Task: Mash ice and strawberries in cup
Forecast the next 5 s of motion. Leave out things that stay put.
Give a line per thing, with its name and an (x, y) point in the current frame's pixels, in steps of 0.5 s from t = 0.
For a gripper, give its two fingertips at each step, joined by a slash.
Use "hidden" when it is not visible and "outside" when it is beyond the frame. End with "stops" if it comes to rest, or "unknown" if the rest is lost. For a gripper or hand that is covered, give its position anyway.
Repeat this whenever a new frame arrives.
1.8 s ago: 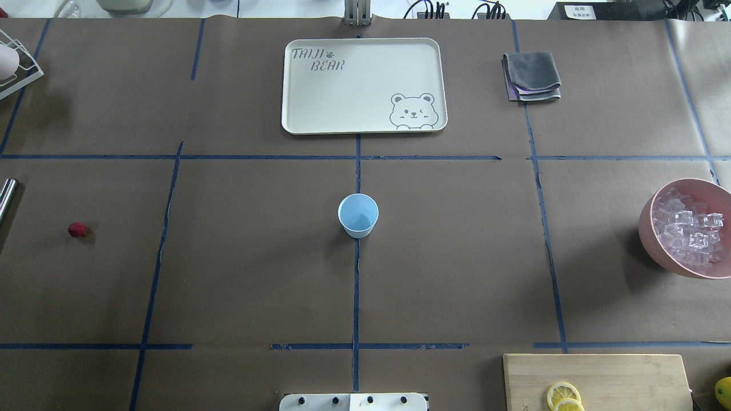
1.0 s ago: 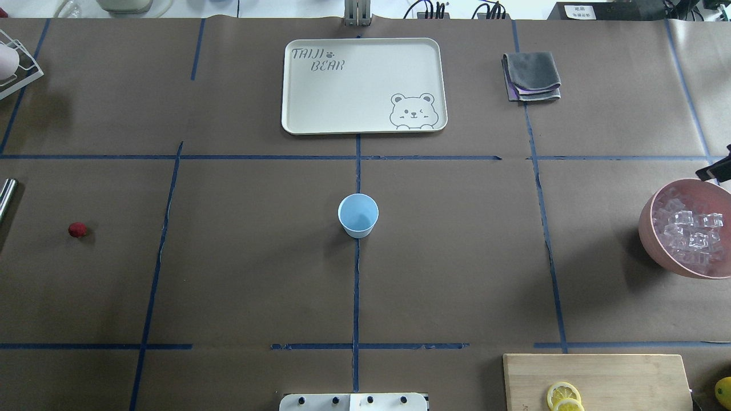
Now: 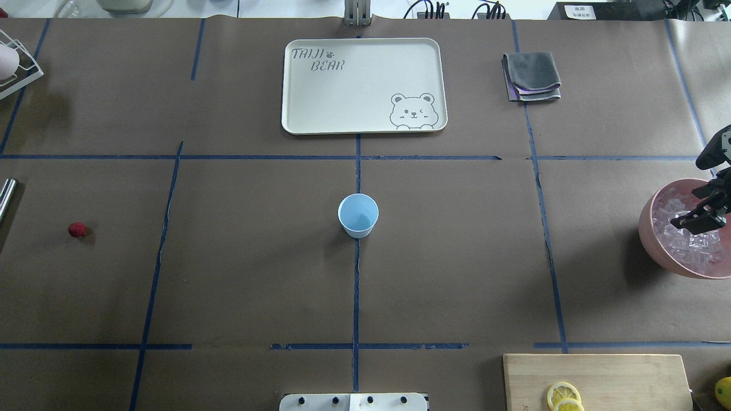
clear ice cube: (683, 219) (683, 220) (682, 225) hidden hidden hidden (454, 181) (370, 202) hidden hidden hidden
robot's right gripper: (675, 224)/(695, 197) (676, 229)/(693, 206) (678, 225)/(686, 213) (690, 207)/(700, 197) (653, 169)/(667, 164) (548, 159)/(563, 156) (441, 180)/(457, 178) (361, 200)/(378, 199) (350, 210)/(366, 209) (335, 211)/(378, 208) (383, 184)/(429, 180)

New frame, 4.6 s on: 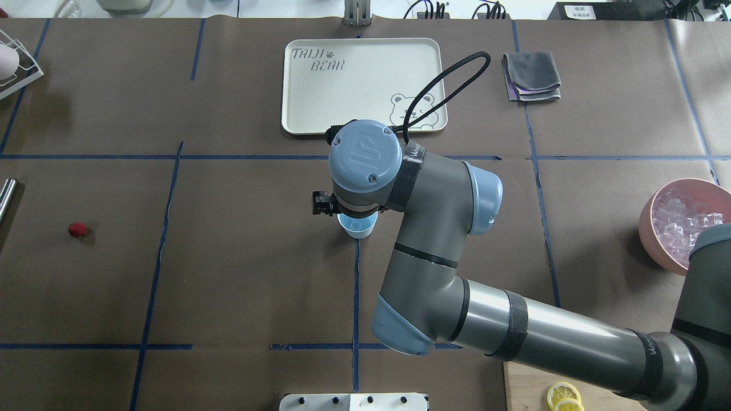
robot's right gripper: (335, 209)/(380, 206) (402, 177)/(448, 173) (530, 159)/(574, 146) (640, 181)/(680, 161) (686, 223)/(721, 203) (694, 234)/(724, 216) (690, 238)/(718, 222) (687, 246)/(714, 232) (687, 250)/(713, 236) (688, 252)/(710, 240) (693, 248)/(701, 243)

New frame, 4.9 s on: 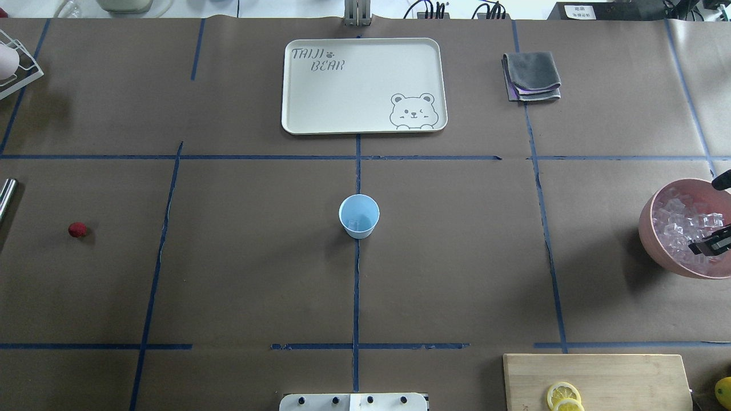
clear ice cube: (694, 247) (691, 233) (672, 211) (522, 177) (423, 194) (354, 209) hidden hidden (362, 220) stops
robot's right gripper: (693, 249)/(702, 244) (692, 235)/(701, 230) (647, 192)/(656, 187) (519, 174)/(529, 170) (398, 178)/(410, 177) (342, 213)/(354, 212) (347, 222)/(358, 221) (343, 224)/(371, 221) (361, 200)/(408, 196) (482, 159)/(528, 148) (623, 164)/(662, 147)

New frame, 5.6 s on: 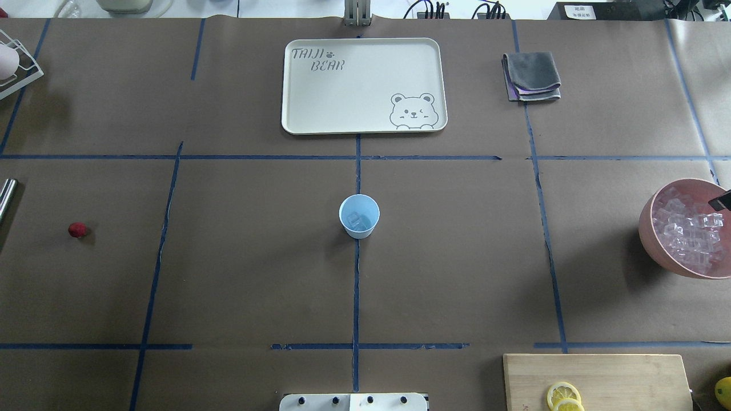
clear ice cube: (712, 221) (712, 221) (712, 221) (712, 221) (712, 221) (709, 225) (703, 201) (646, 164) (548, 137) (438, 160) (380, 179)
robot's right gripper: (714, 206)/outside (713, 211)/outside (703, 223)/(730, 207) (703, 230)/(729, 215) (703, 230)/(726, 217) (709, 227)/(718, 221) (711, 210)/(720, 206) (649, 159)/(658, 156) (540, 138)/(550, 136) (427, 160)/(439, 160) (372, 180)/(383, 180)

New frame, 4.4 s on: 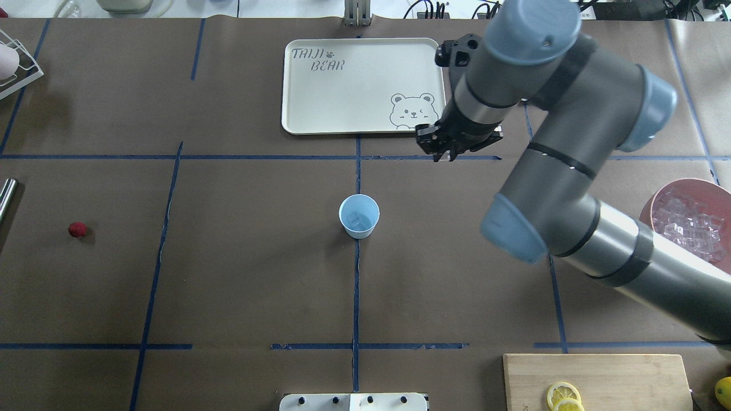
clear ice cube: (444, 158) (386, 177) (360, 199) (359, 212) stops
robot's left gripper: outside outside outside outside outside outside outside outside outside (7, 164)/(50, 170) (44, 209)/(84, 216)
robot's right gripper: (438, 157)/(450, 157) (373, 178)/(385, 178) (355, 196)/(366, 196) (353, 210)/(365, 210) (338, 213)/(377, 212) (379, 157)/(427, 157) (554, 103)/(601, 92) outside outside outside outside

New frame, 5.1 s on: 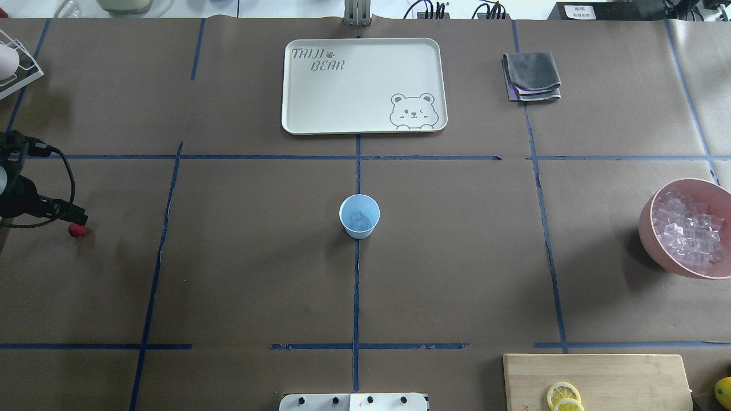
red strawberry: (78, 229) (78, 229) hidden hidden hidden hidden (272, 205) (347, 211) (363, 210) (365, 214) (365, 216)
robot's left gripper: (46, 214)/(86, 222) (51, 225)/(90, 234) (66, 230)/(88, 235) (78, 225)/(90, 228) (104, 202)/(118, 205) (171, 182)/(186, 184) (265, 212)/(281, 211) (345, 213)/(360, 210) (355, 210)/(373, 206) (324, 213)/(370, 207) (190, 188)/(238, 198)

